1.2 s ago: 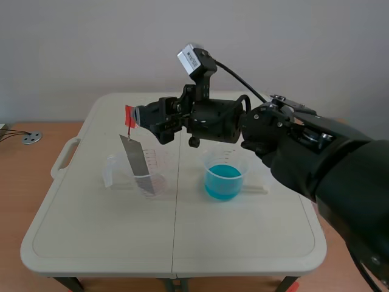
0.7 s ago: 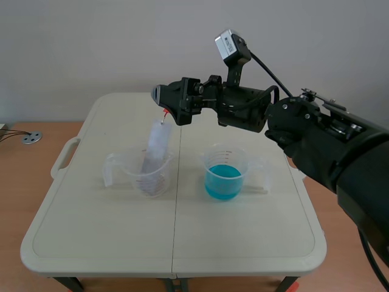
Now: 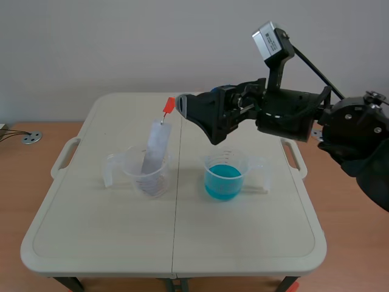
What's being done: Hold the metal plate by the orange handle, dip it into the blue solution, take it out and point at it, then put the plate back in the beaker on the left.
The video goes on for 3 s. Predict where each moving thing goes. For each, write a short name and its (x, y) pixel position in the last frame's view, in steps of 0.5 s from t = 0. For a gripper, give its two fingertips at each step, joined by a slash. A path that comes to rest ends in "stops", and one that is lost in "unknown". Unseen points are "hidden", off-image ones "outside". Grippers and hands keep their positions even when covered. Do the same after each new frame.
robot's left gripper: outside (33, 224)/(82, 269) (41, 154)/(94, 194) (71, 143)/(122, 183) stops
robot's right gripper: (186, 101)/(217, 95) (244, 128)/(275, 114) (278, 166)/(311, 144) (283, 181)/(318, 153) stops

